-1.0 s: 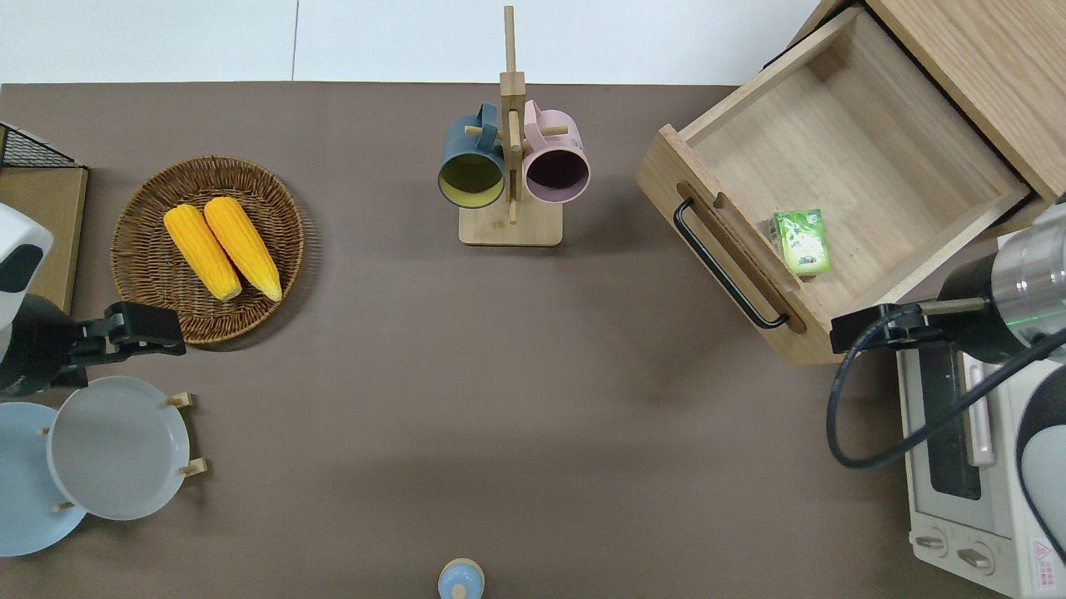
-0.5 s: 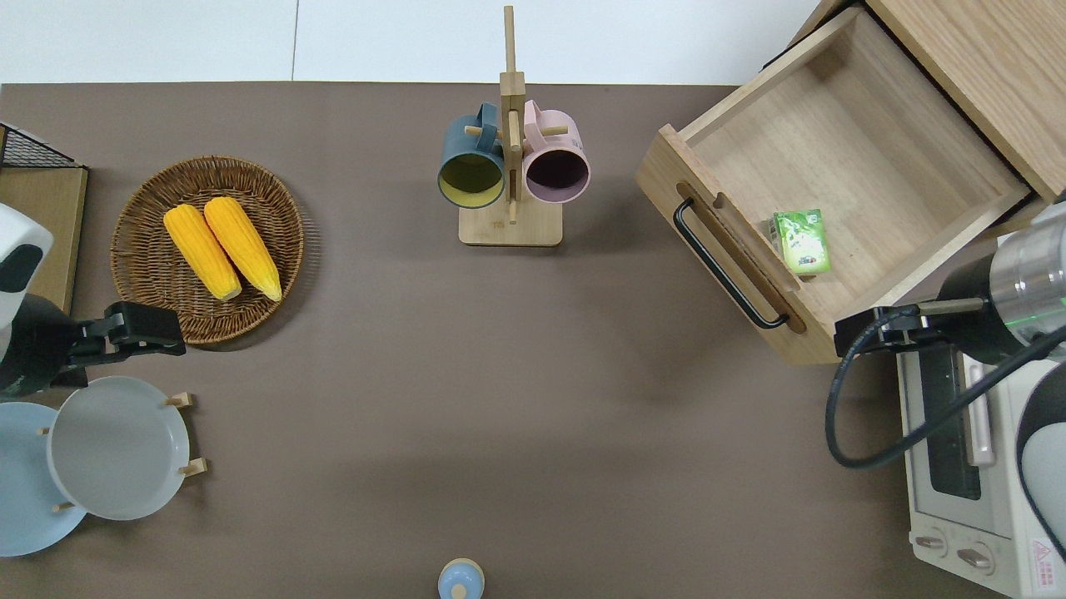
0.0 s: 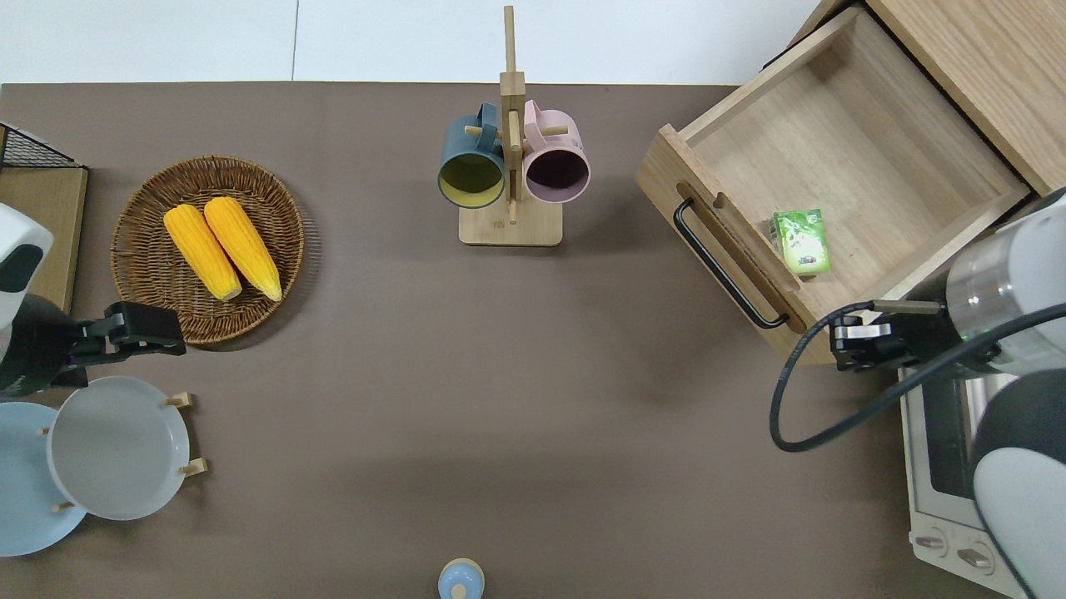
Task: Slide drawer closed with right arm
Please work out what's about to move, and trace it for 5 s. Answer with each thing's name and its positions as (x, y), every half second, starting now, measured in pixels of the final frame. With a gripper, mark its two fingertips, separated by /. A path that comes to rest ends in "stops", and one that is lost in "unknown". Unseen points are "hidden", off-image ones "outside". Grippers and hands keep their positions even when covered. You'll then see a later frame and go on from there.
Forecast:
wooden drawer with black handle: (834, 183) (834, 183) (834, 183) (834, 183) (834, 183) (834, 183) (839, 179) (863, 161) (902, 132) (942, 103) (985, 72)
robot's right gripper: (853, 363)/(840, 362) (782, 402)/(781, 402) (696, 393)/(696, 393) (681, 350)/(680, 350) (661, 332)/(660, 331) (668, 315)/(668, 315) (682, 291)/(682, 291) (700, 262)/(700, 262) (743, 239)/(743, 238) (789, 206)/(789, 206) (832, 177)/(832, 177)

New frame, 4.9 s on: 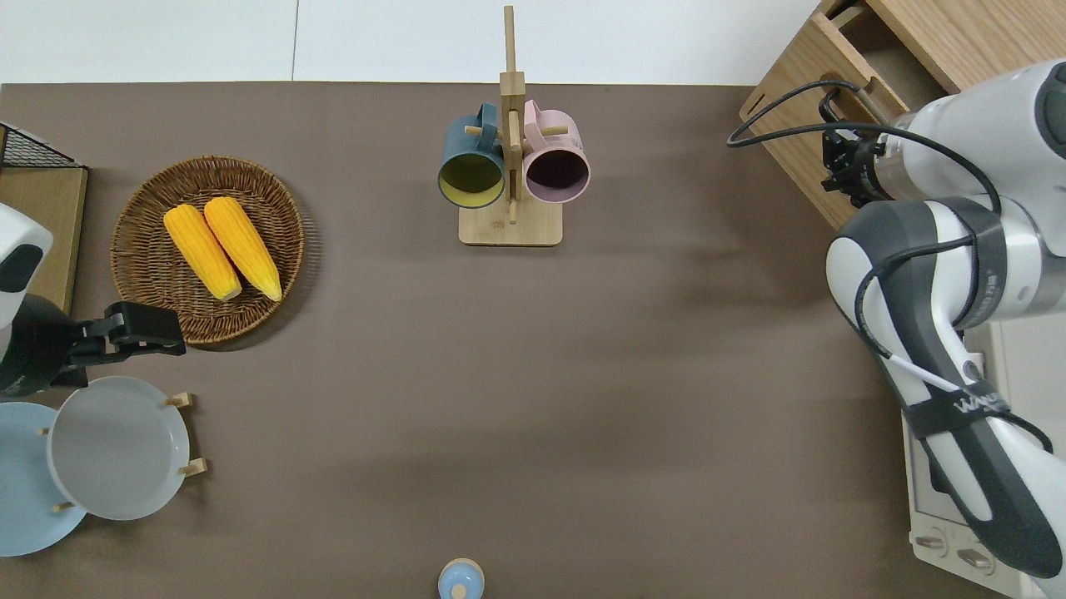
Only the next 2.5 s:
wooden drawer with black handle: (981, 75) (1008, 53) stops
robot's right gripper: (827, 180)/(827, 180) (861, 156)/(860, 155) (862, 147)/(861, 147) (799, 187)/(798, 187) (842, 262)/(816, 259) (935, 318)/(841, 322)

